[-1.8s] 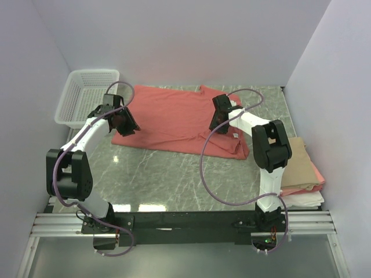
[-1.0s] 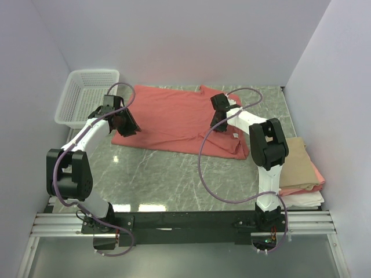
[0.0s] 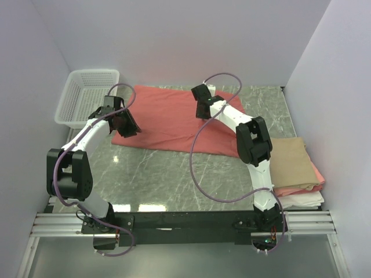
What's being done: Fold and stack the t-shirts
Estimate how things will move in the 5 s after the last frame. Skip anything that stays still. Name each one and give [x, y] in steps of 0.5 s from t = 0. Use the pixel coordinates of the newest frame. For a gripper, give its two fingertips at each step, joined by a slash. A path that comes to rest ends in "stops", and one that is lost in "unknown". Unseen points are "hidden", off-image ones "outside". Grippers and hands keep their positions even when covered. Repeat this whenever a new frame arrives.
robot's right gripper: [203, 117]/[203, 117] [208, 122]/[216, 123] [231, 117]/[239, 122] [228, 125]/[229, 125] [229, 121]/[229, 121] [231, 115]/[236, 118] [230, 110]/[236, 112] [220, 127]/[226, 129] [221, 134]/[227, 136] [217, 115]/[223, 117] [217, 123]/[222, 125]

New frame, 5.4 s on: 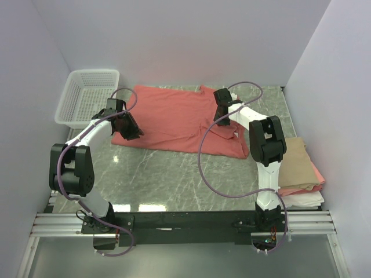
robot's left gripper: [140, 136]/[143, 134] [142, 136]/[146, 132] [164, 124]/[168, 121] [168, 124]/[173, 121] [169, 124]/[174, 121] [169, 126]/[173, 123] [168, 127]/[172, 124] [164, 124]/[169, 122] [162, 124]/[166, 122] stops
robot's right gripper: [219, 124]/[220, 124] [225, 125]/[228, 125] [237, 124]/[241, 127] [233, 127]/[235, 129] [231, 122]/[231, 122] [224, 113]/[224, 113] [230, 118]/[232, 119] [233, 115]/[238, 117] [216, 118]/[221, 120] [218, 123]/[223, 124] [218, 124]/[221, 125]

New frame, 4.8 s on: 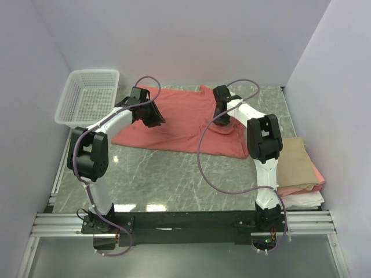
robot's left gripper: [161, 124]/[165, 122] [161, 125]/[165, 123] [161, 125]/[165, 123] [161, 125]/[165, 123] [161, 127]/[165, 124] [142, 132]/[147, 127] [119, 145]/[124, 139] [113, 144]/[117, 137] [113, 145]/[118, 140] [115, 142]/[117, 140] [116, 141]/[116, 141]
robot's right gripper: [217, 124]/[222, 125] [220, 124]/[220, 124] [221, 119]/[221, 119] [221, 116]/[221, 116] [218, 116]/[219, 116] [217, 116]/[224, 117] [223, 146]/[230, 149] [226, 147]/[232, 152] [228, 147]/[234, 151] [231, 148]/[237, 153] [238, 153]/[244, 158]

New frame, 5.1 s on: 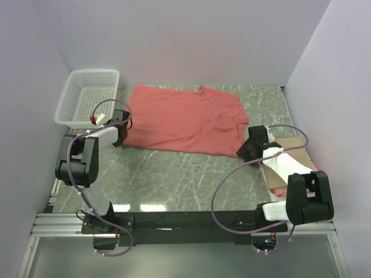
red t-shirt: [182, 121] [182, 121] [183, 121] [183, 128] [181, 141] [179, 147] stops
robot's left gripper: [116, 141]/[116, 141] [116, 141]/[116, 141] [115, 143]/[115, 143] [106, 153]/[106, 153] [102, 167]/[102, 167] [104, 158]/[108, 151] [114, 152]/[117, 148] [120, 133]/[123, 129] [125, 110]/[128, 107] stops
robot's right gripper: [239, 155]/[245, 160] [241, 154]/[247, 159] [246, 151]/[246, 151] [248, 155]/[248, 155] [246, 167]/[246, 167] [238, 163]/[248, 169] [222, 149]/[232, 152] [216, 134]/[226, 137] [217, 124]/[226, 128] [216, 123]/[225, 127] [215, 125]/[223, 128]

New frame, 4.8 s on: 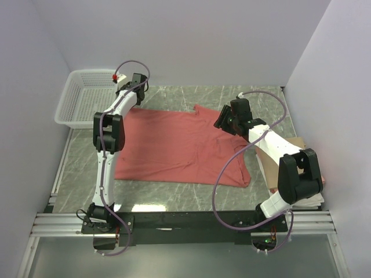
red t-shirt: [179, 147] [179, 147] [179, 147] [179, 147] [179, 147] [178, 146] [178, 146] [178, 146] [177, 149] [177, 153] [176, 155]
robot's left gripper: [126, 107]/[130, 103] [127, 109]/[129, 108] [128, 107]/[128, 107] [129, 106]/[129, 106] [130, 106]/[130, 106] [130, 105]/[130, 105] [127, 104]/[127, 104] [124, 104]/[124, 104] [120, 111]/[120, 111] [116, 117]/[116, 117] [113, 126]/[113, 126]
robot's right gripper: [215, 124]/[224, 128] [215, 126]/[224, 129] [218, 122]/[226, 126] [233, 105]/[240, 111] [231, 110]/[238, 115] [231, 114]/[235, 117] [232, 116]/[232, 116] [237, 111]/[237, 111] [240, 119]/[240, 119] [240, 130]/[240, 130] [240, 136]/[240, 136]

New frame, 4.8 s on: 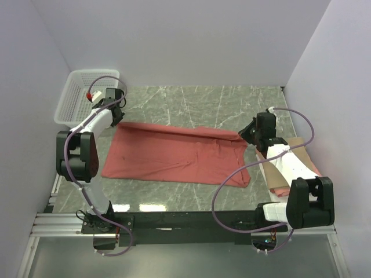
robot's left gripper: [115, 121]/[115, 121] [112, 129]/[112, 129] [112, 137]/[112, 137] [112, 144]/[112, 144] [108, 143]/[111, 139] [125, 134]/[127, 131] [134, 138]/[136, 135] [135, 138]/[137, 135] [135, 139]/[137, 137] [134, 141]/[136, 138] [127, 145]/[130, 142]
robot's right gripper: [240, 132]/[240, 132] [240, 138]/[240, 138] [238, 147]/[238, 147] [236, 152]/[236, 152] [233, 151]/[238, 155] [231, 126]/[238, 131] [230, 131]/[237, 135] [228, 138]/[230, 139] [227, 136]/[227, 136] [223, 143]/[223, 143] [224, 155]/[224, 155]

